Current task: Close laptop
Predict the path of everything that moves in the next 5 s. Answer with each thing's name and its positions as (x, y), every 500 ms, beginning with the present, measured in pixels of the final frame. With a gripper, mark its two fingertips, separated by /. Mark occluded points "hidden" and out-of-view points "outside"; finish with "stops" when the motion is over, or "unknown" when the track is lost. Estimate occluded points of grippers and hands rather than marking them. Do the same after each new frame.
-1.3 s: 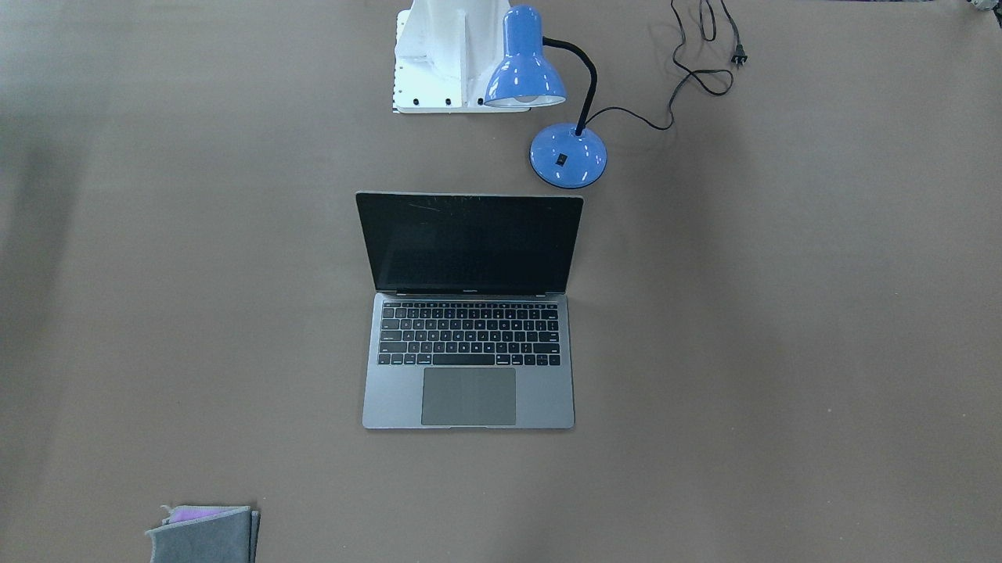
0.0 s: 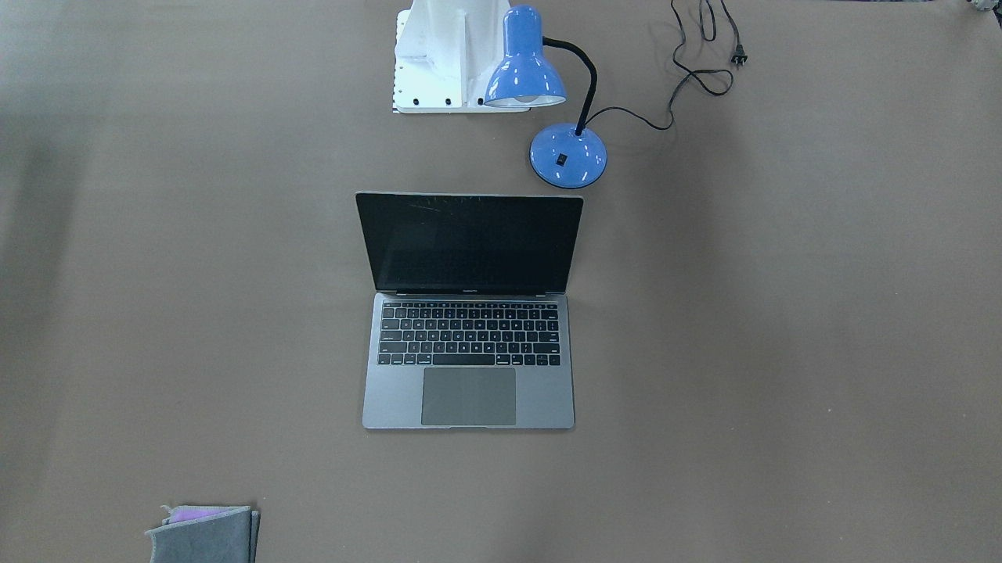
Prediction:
robot's left gripper: outside outside outside outside/(981, 127) (847, 140)/(847, 140) (673, 144)/(673, 144) (607, 161)/(607, 161) (578, 175)/(578, 175) (564, 183)/(564, 183) (553, 188)/(553, 188) (548, 208)/(548, 208)
robot's right gripper: outside outside outside outside outside (178, 129)/(178, 129) (315, 117)/(315, 117) (367, 133)/(367, 133) (382, 146)/(382, 146) (385, 157)/(385, 157) (384, 170)/(384, 170)

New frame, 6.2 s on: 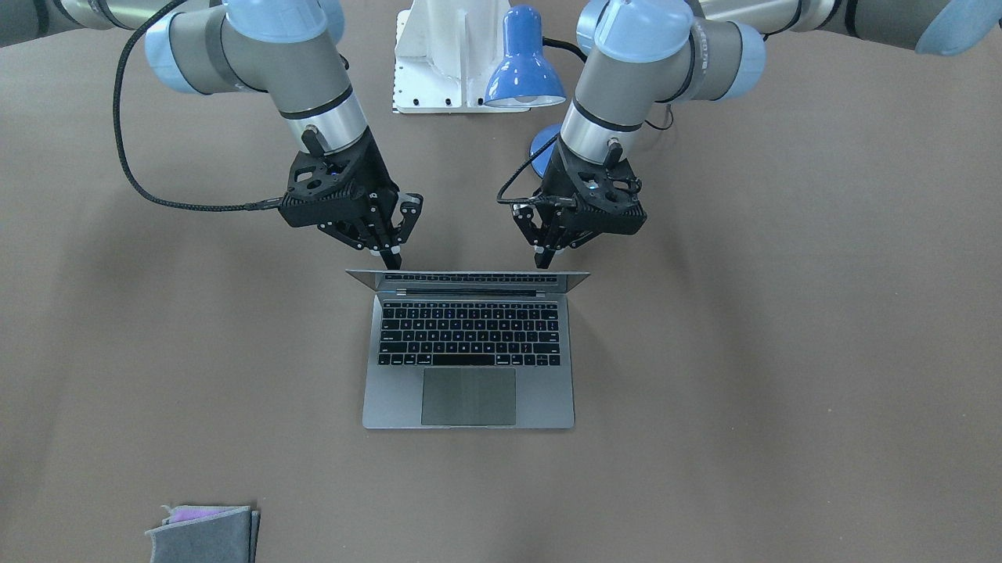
robot's left gripper: (540, 266)/(540, 266) (538, 303)/(538, 303) (539, 344)/(539, 344) (541, 374)/(541, 374) (542, 381)/(542, 381) (544, 375)/(544, 375) (685, 292)/(665, 291) (913, 192)/(868, 186) outside/(981, 137) outside outside
robot's right gripper: (397, 268)/(397, 268) (411, 310)/(411, 310) (414, 350)/(414, 350) (413, 370)/(413, 370) (417, 374)/(417, 374) (397, 372)/(397, 372) (181, 332)/(181, 332) outside outside outside outside

